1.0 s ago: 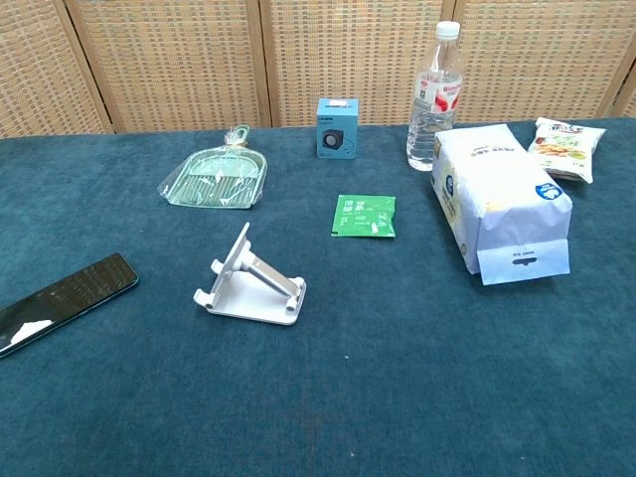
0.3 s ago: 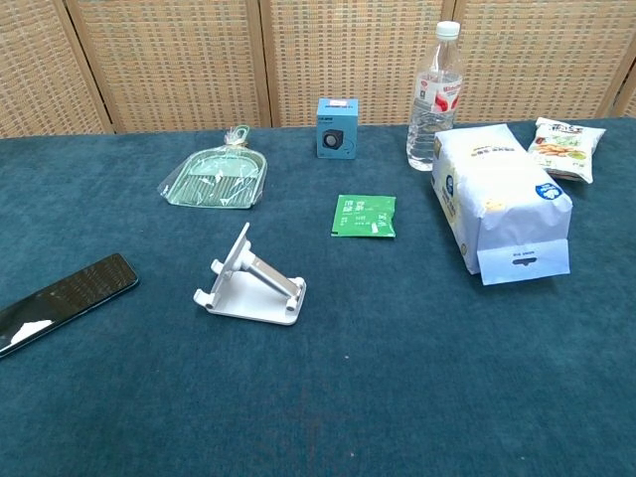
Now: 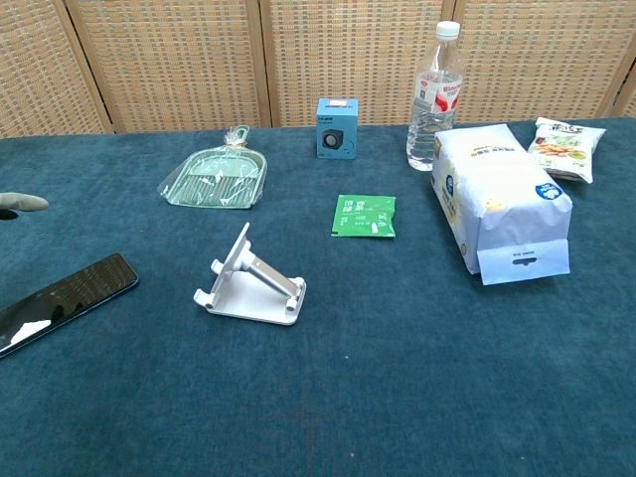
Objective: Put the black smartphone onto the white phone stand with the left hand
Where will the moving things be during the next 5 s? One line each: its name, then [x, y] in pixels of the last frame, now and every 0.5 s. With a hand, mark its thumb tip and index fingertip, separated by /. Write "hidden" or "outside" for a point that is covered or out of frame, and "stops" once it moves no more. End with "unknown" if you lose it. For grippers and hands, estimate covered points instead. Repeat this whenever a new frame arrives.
black smartphone: [58, 304] [58, 304] [59, 305] [65, 313] [67, 316] [68, 317] [68, 317] [68, 317] [68, 317] [65, 317] [65, 300]
left robot hand: [0, 241]/[48, 204] [53, 251]/[113, 224] [98, 265]/[155, 240] [111, 295]/[172, 252] [79, 325]/[134, 242] [72, 343]/[119, 249] [89, 349]/[131, 263] [97, 350]/[131, 277] [98, 351]/[124, 283] [97, 348]/[120, 283] [101, 322]/[119, 258]

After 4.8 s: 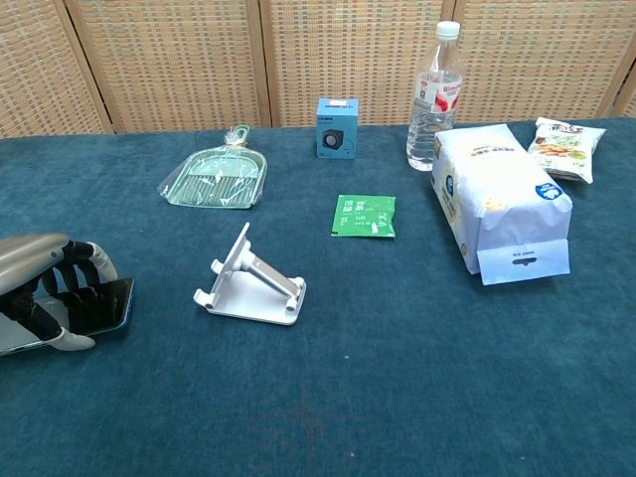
black smartphone: [61, 316] [73, 275] [127, 206] [204, 208] [216, 226] [228, 231] [234, 228] [241, 228] [238, 235] [237, 240] [237, 241]
left robot hand: [94, 343]/[114, 278] [110, 291]/[126, 227] [137, 218]/[155, 144] [211, 225]/[233, 147] [225, 241]/[247, 168] [237, 246]/[259, 175] [243, 242]/[265, 173] [250, 240]/[270, 171] [247, 238]/[263, 141] [228, 224]/[243, 103] [143, 180]/[154, 44]

